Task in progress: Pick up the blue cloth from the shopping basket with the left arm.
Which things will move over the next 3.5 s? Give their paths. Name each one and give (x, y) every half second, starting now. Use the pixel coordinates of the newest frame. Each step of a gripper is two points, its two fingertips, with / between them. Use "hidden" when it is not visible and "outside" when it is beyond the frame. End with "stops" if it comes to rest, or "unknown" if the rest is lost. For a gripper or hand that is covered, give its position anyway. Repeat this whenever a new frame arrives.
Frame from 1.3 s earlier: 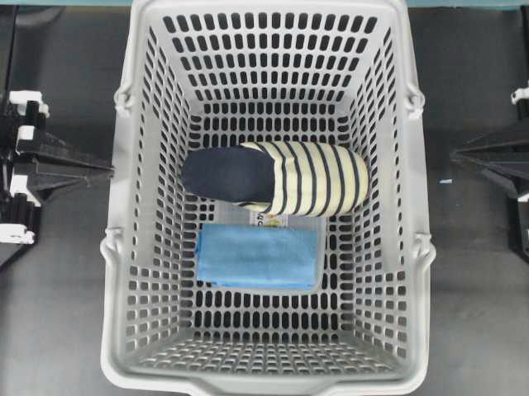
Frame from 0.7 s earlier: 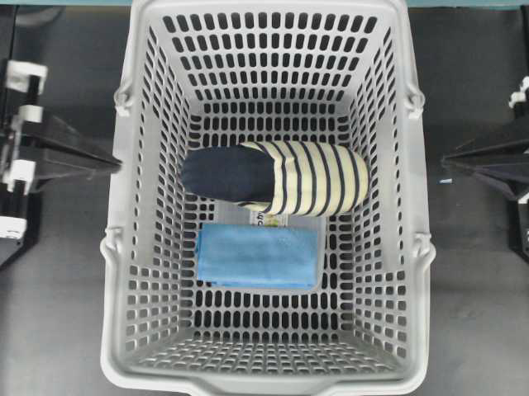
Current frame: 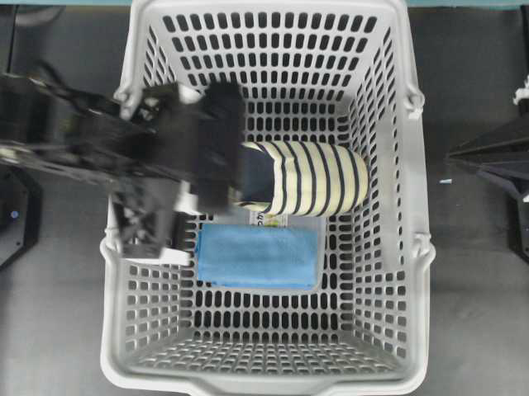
blue cloth: (257, 256) (257, 256) (257, 256) (257, 256) (258, 255) (262, 251) (263, 237) (266, 218)
robot's left gripper: (258, 200)/(257, 207) (283, 189)/(275, 260) (289, 213)/(283, 280) (288, 233)/(284, 290) (286, 242)/(282, 283) (290, 250)/(289, 264) (295, 216)/(294, 235) (306, 204)/(305, 222)
robot's right gripper: (469, 159)/(468, 146) (469, 157)/(468, 144) (472, 154)/(471, 141) (473, 152)/(472, 139) (474, 151)/(473, 138) (476, 150)/(475, 137) (475, 152)/(474, 139) (474, 154)/(473, 141)

